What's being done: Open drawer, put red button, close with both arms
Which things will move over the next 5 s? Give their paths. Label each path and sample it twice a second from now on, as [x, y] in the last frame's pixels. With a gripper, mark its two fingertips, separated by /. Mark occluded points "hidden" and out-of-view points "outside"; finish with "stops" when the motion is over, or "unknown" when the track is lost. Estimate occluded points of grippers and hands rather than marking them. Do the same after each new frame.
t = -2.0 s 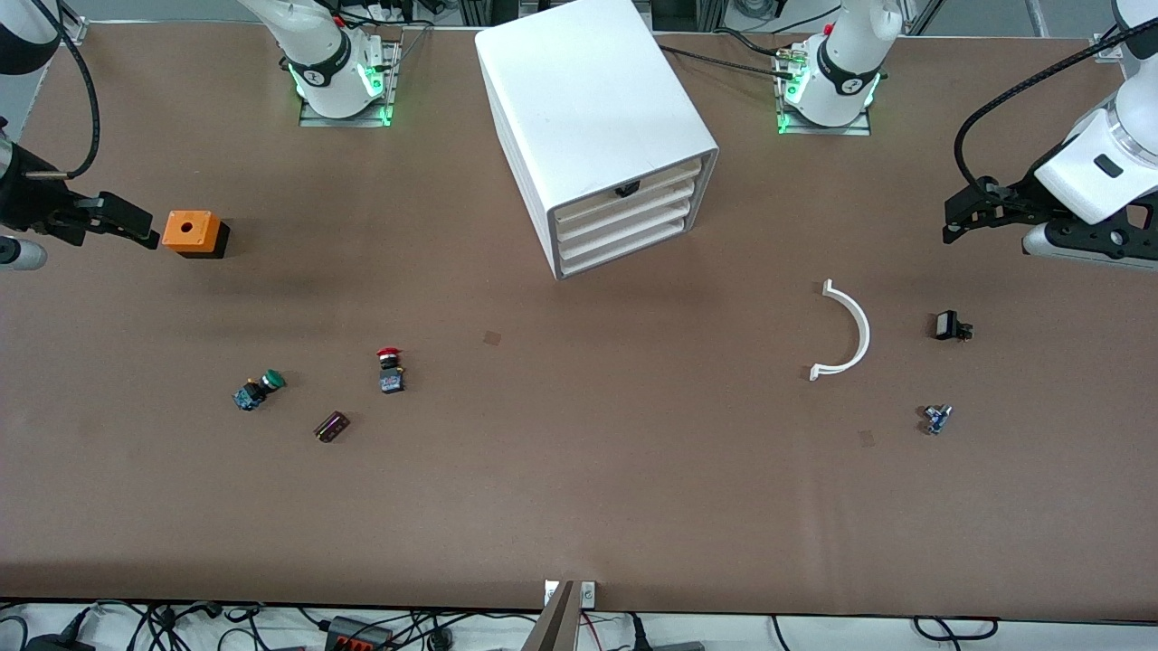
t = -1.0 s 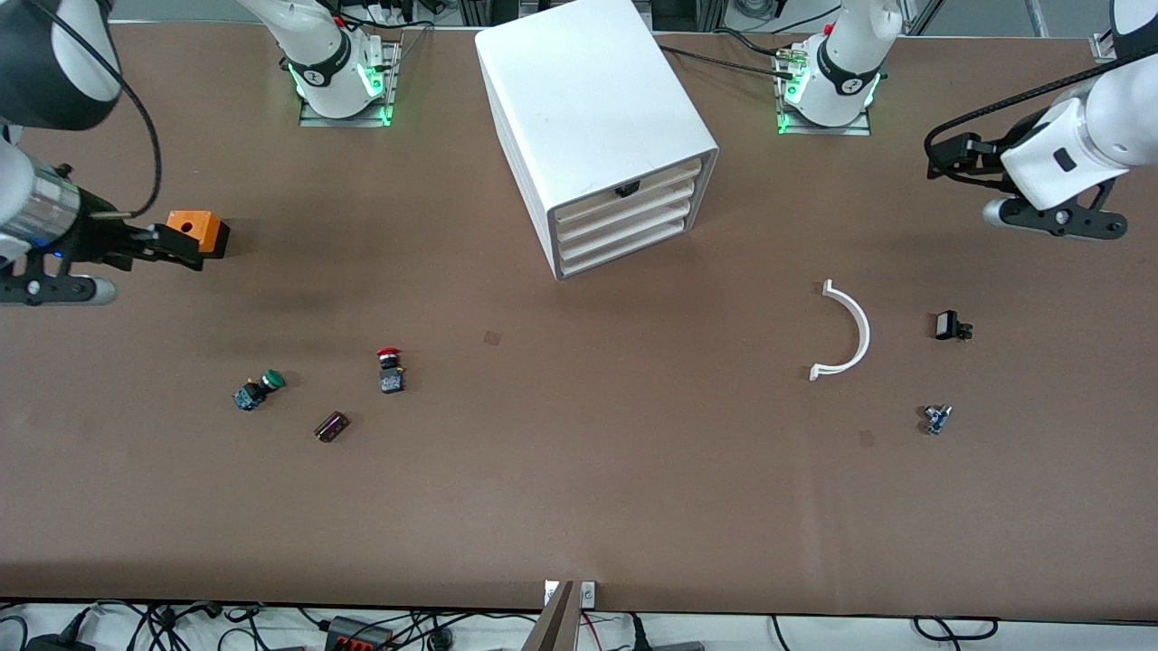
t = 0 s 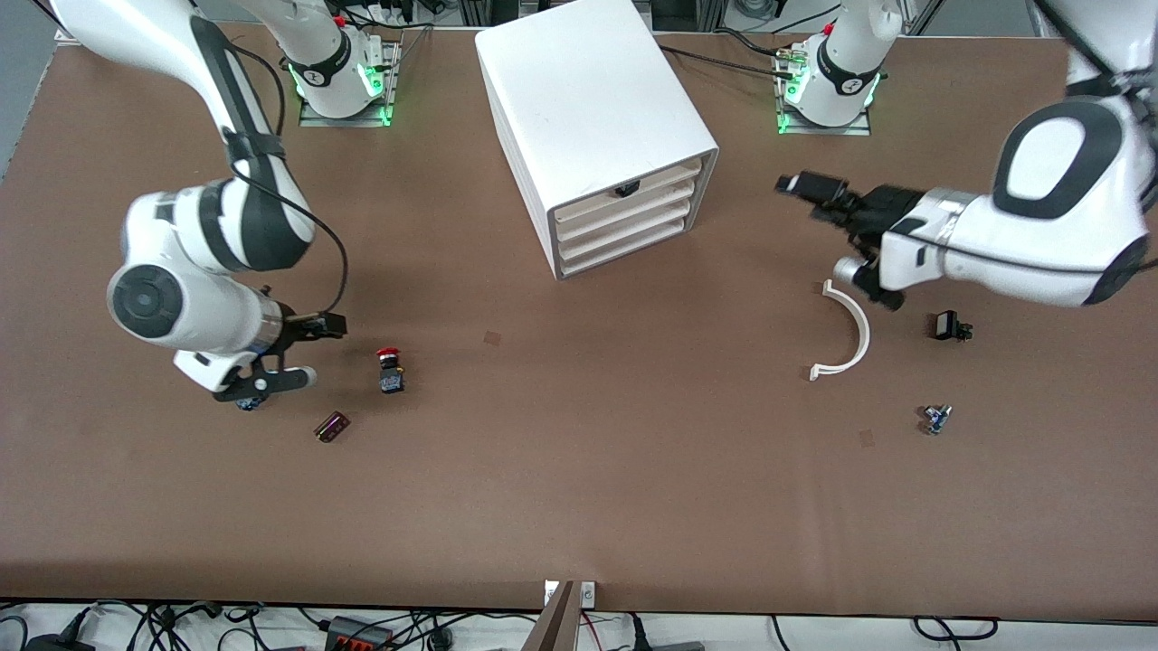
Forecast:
red push button: [389, 371] [389, 371] [389, 371] [389, 371] [386, 373] [381, 377] [386, 375] [480, 326] [582, 275] hidden hidden
white drawer: [613, 183] [613, 183] [613, 183] [613, 183] [617, 191] [624, 208] [636, 234] stops
robot's left gripper: [781, 183]/[813, 208] [710, 230]/[722, 258] [691, 208]/[693, 234] [665, 192]/[667, 208] [658, 193]/[658, 196] [672, 218]/[672, 221] [689, 258]/[689, 261] [708, 260]/[708, 280] [748, 262]/[770, 282] [819, 294]/[865, 309] [876, 338]/[937, 345]
robot's right gripper: [279, 341]/[334, 332] [319, 356]/[368, 346] [346, 364]/[392, 354] [359, 374]/[405, 364] [365, 379]/[406, 370] [374, 384]/[394, 379] [367, 389]/[391, 381] [458, 348]/[481, 337] [561, 299]/[585, 290] [618, 275]/[641, 267] [629, 268]/[651, 261]

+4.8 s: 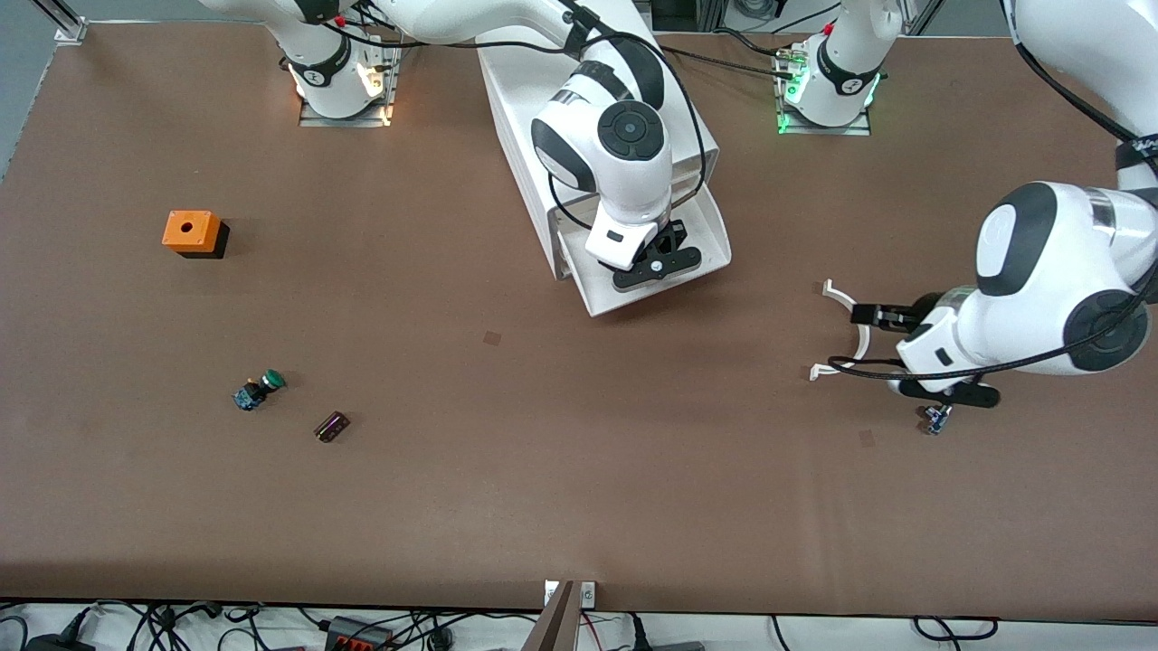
red push button: hidden hidden hidden [635, 259] [635, 259] [632, 249] [617, 214] [612, 202] stops
white drawer: [639, 240] [639, 240] [639, 240] [639, 240] [639, 240] [634, 229] [619, 195] [614, 183] stops
robot's left gripper: [855, 315]/[912, 323] [865, 350]/[924, 356] [860, 352]/[919, 357] [796, 357]/[849, 349] [699, 338]/[748, 325] [642, 293]/[689, 280] [623, 250]/[670, 237] [618, 231]/[664, 216] [618, 230]/[664, 215] [694, 279]/[748, 264] [821, 303]/[887, 306]
robot's right gripper: [630, 271]/[651, 264] [623, 268]/[651, 259] [594, 288]/[649, 278] [479, 335]/[541, 335] [346, 368]/[410, 376] [235, 356]/[303, 369] [112, 338]/[180, 348] [49, 307]/[117, 311] [64, 278]/[133, 282] [78, 256]/[147, 258] [77, 251]/[146, 253]

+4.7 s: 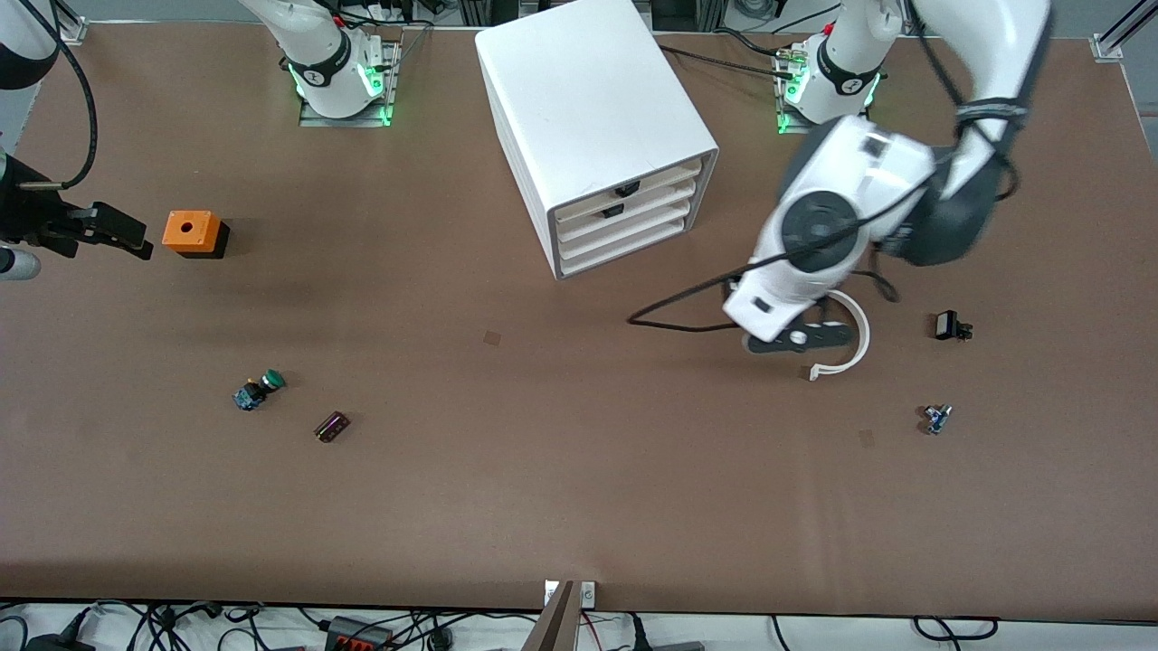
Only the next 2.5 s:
robot's left gripper: [747, 295]/[807, 289] [862, 290]/[930, 300] [945, 256]/[1017, 270] [945, 238]/[1019, 251] stops

